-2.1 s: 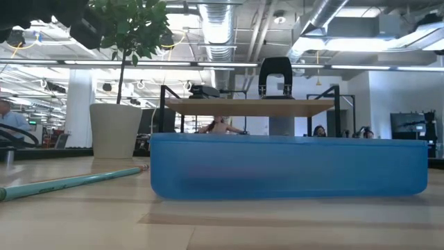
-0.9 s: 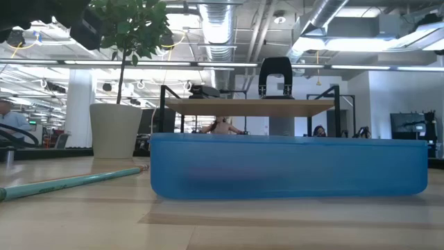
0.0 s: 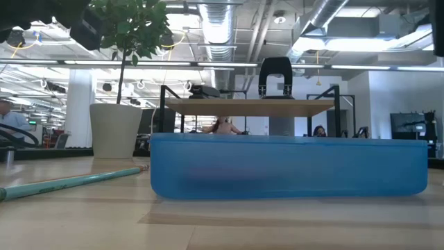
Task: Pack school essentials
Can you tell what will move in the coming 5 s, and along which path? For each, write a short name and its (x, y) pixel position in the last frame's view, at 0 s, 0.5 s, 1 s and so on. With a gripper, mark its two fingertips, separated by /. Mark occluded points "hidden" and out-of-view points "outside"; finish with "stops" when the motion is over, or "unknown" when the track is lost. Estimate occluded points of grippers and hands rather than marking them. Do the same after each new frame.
green and white patterned packet: hidden hidden hidden hidden hidden hidden hidden hidden (426, 122) (359, 85) (303, 100)
robot's right gripper: outside outside outside outside outside outside outside outside outside (318, 40)/(318, 40) (298, 86)/(298, 86)

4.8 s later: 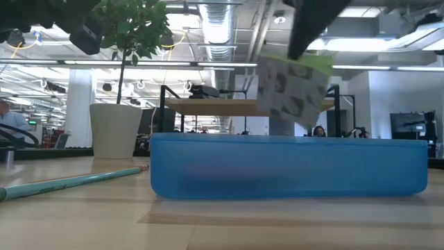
green and white patterned packet: (293, 88) (316, 117) hidden hidden hidden hidden hidden hidden hidden hidden hidden
robot's left gripper: outside outside outside (93, 22)/(84, 10) (88, 47)/(81, 37) (95, 41)/(87, 29) (96, 55)/(87, 42) (103, 49)/(95, 35) (103, 47)/(94, 33) stops
robot's right gripper: (291, 62)/(291, 62) (311, 92)/(309, 91) (303, 90)/(287, 93) (209, 47)/(210, 62) (203, 88)/(205, 97) outside outside (211, 10)/(208, 28) outside/(210, 14) outside/(209, 5) outside/(209, 7)

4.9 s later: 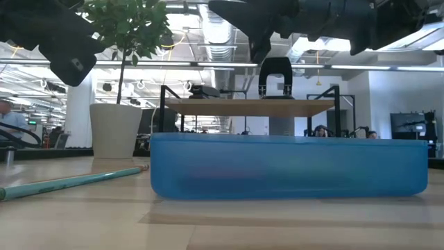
orange pencil: (73, 178) (73, 178) (73, 178) (73, 178) (73, 178) (73, 178) (73, 178) (73, 178) (66, 177) (60, 177) (63, 173)
teal pencil: (64, 183) (64, 183) (64, 183) (64, 183) (64, 183) (64, 183) (64, 183) (64, 183) (68, 183) (75, 189) (76, 190)
robot's left gripper: (103, 45)/(94, 32) (104, 45)/(95, 32) (105, 46)/(97, 33) (104, 45)/(95, 32) (105, 64)/(98, 49) (90, 146)/(90, 141) (98, 159)/(101, 158) (104, 156)/(109, 156) (92, 170)/(97, 172) (74, 184)/(79, 188) (87, 179)/(87, 180)
robot's right gripper: outside/(209, 7) outside/(209, 6) outside/(209, 6) outside/(209, 6) outside outside outside outside outside outside outside

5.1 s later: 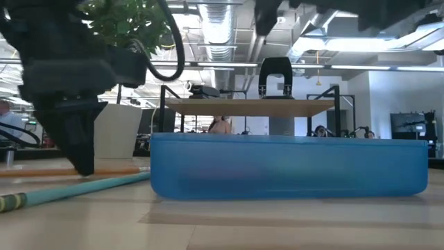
orange pencil: (64, 172) (87, 98) (221, 102) (255, 111) (267, 151) hidden hidden hidden hidden hidden hidden
teal pencil: (76, 190) (76, 190) (76, 191) (76, 191) (76, 191) (76, 191) (76, 191) (76, 191) (74, 189) (64, 181) (35, 160)
robot's left gripper: (91, 172)/(91, 172) (124, 101)/(124, 101) (249, 98)/(249, 98) (289, 104)/(289, 104) (295, 101)/(302, 92) (236, 36)/(237, 15) (121, 94)/(120, 82) (113, 151)/(120, 145) (94, 198)/(102, 202) (78, 198)/(80, 201) (52, 162)/(52, 162)

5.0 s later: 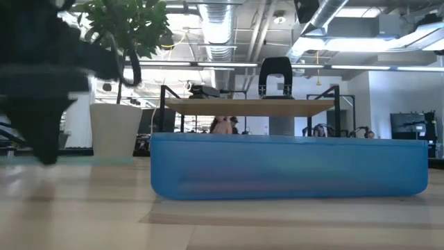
teal pencil: (35, 160) (82, 102) (215, 99) (245, 117) hidden hidden hidden hidden hidden hidden hidden
robot's left gripper: (52, 162)/(52, 162) (109, 103)/(109, 103) (217, 98)/(217, 98) (255, 129)/(255, 129) (269, 119)/(276, 112) (193, 55)/(195, 45) (23, 97)/(4, 93) outside outside outside outside

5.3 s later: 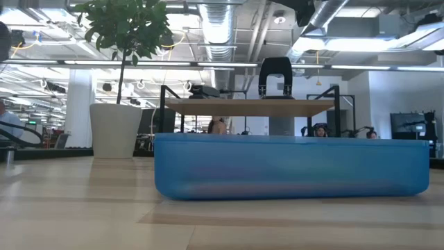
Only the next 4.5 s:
blue eraser: hidden (103, 141) (128, 191) (128, 191) (128, 191) (119, 187) (97, 176) (100, 181) (103, 184) (103, 184)
robot's left gripper: outside (145, 64)/(145, 63) (142, 52)/(139, 47) (135, 147)/(82, 153) (151, 166)/(108, 174) (140, 215)/(103, 230) (109, 192)/(107, 193) (111, 134)/(110, 134) (111, 142)/(92, 142) (112, 181)/(85, 187)

